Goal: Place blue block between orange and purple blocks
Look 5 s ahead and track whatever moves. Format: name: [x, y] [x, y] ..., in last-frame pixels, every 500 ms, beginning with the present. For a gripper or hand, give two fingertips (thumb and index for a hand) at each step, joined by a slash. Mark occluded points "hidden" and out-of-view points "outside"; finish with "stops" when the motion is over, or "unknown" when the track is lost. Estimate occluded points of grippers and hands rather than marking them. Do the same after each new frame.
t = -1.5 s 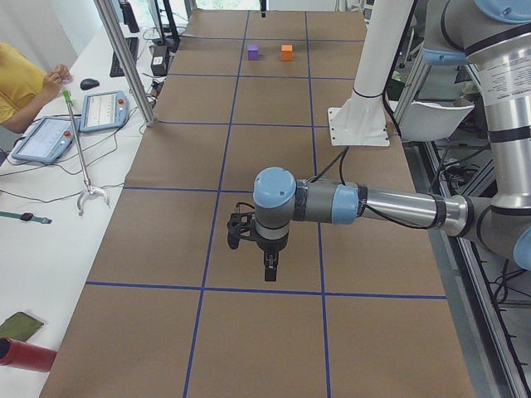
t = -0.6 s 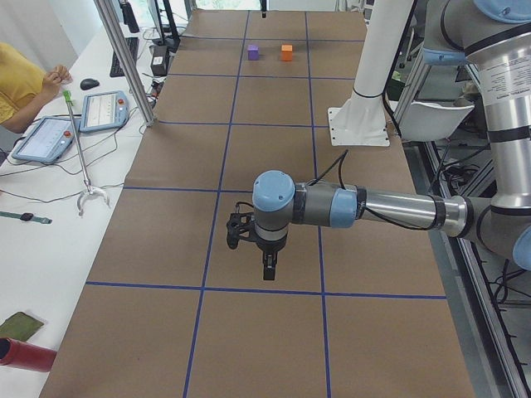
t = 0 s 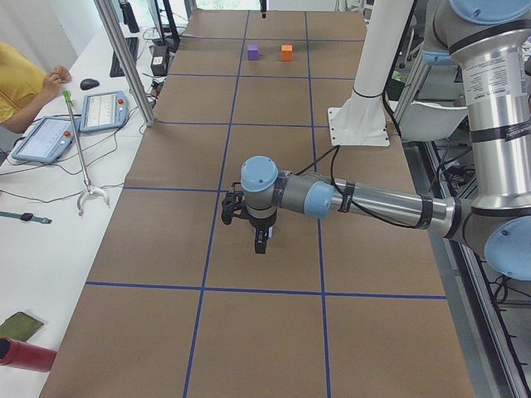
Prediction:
light blue block: [264, 226] [264, 226] [264, 226] [264, 226] [264, 226] [265, 214] [267, 172] [269, 129] [271, 114] [272, 106] [272, 103]
robot's left gripper: [262, 249]/[266, 223] [261, 226]/[266, 204] [261, 222]/[264, 203] [262, 230]/[265, 210] [263, 235]/[265, 216] [264, 233]/[265, 217] [259, 191]/[259, 179] [269, 134]/[268, 124] [268, 108]/[267, 100] [273, 105]/[272, 97] [271, 101]/[270, 88]

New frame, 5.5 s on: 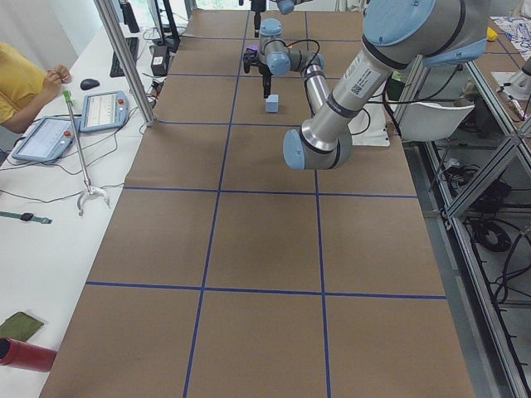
light blue block: [272, 103] [272, 103] hidden hidden hidden hidden hidden [263, 61] [265, 54] [268, 42] [269, 44]
hand on the left: [56, 73]/[61, 76] [57, 74]/[62, 76] [58, 74]/[63, 77] [58, 74]/[63, 77] [58, 75]/[64, 77] [59, 75]/[65, 78] [43, 67]/[53, 68] [27, 59]/[41, 57] outside outside outside
robot's left gripper: [266, 99]/[266, 84] [263, 125]/[266, 110] [252, 154]/[257, 138] [251, 158]/[256, 142] [251, 159]/[256, 143] [251, 159]/[256, 143] [251, 157]/[256, 141] [251, 155]/[255, 139] stops
robot's right gripper: [258, 37]/[258, 35] [259, 63]/[261, 59] [271, 92]/[272, 84] [275, 99]/[276, 89] [275, 102]/[274, 92] [273, 106]/[273, 97] [270, 110]/[270, 103] [263, 84]/[264, 77] [261, 57]/[262, 50] [268, 47]/[268, 41] [268, 49]/[269, 43]

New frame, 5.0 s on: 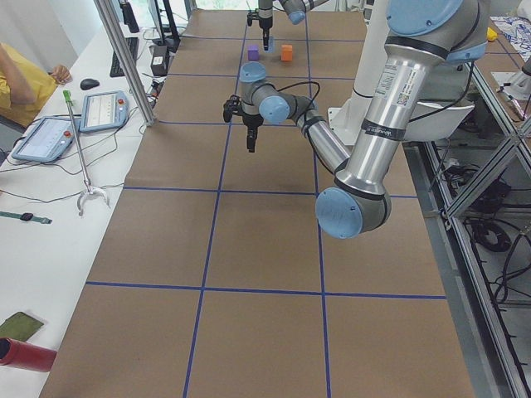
robot's left gripper: [252, 152]/[255, 136] [253, 152]/[256, 135] [253, 151]/[256, 134] [253, 149]/[256, 133] [254, 148]/[257, 132] [254, 148]/[257, 132] [254, 148]/[257, 131] [241, 178]/[249, 161] [236, 234]/[246, 209] [231, 258]/[242, 231] [227, 267]/[239, 241]
robot's right gripper: [268, 49]/[269, 43] [269, 53]/[270, 47] [268, 55]/[269, 50] [268, 55]/[269, 50] [268, 55]/[269, 50] [268, 53]/[268, 46] [267, 39]/[268, 32] [266, 21]/[266, 15] [267, 12]/[266, 6] [268, 12]/[266, 6] [263, 11]/[261, 5]

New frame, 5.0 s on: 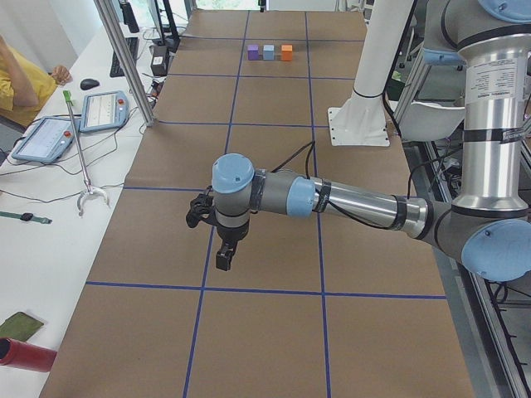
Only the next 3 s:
robot's left gripper: [227, 267]/[239, 240] [231, 275]/[242, 247] [238, 273]/[248, 245] [239, 272]/[248, 244] [240, 274]/[249, 245] [243, 282]/[251, 253] [243, 282]/[249, 252]

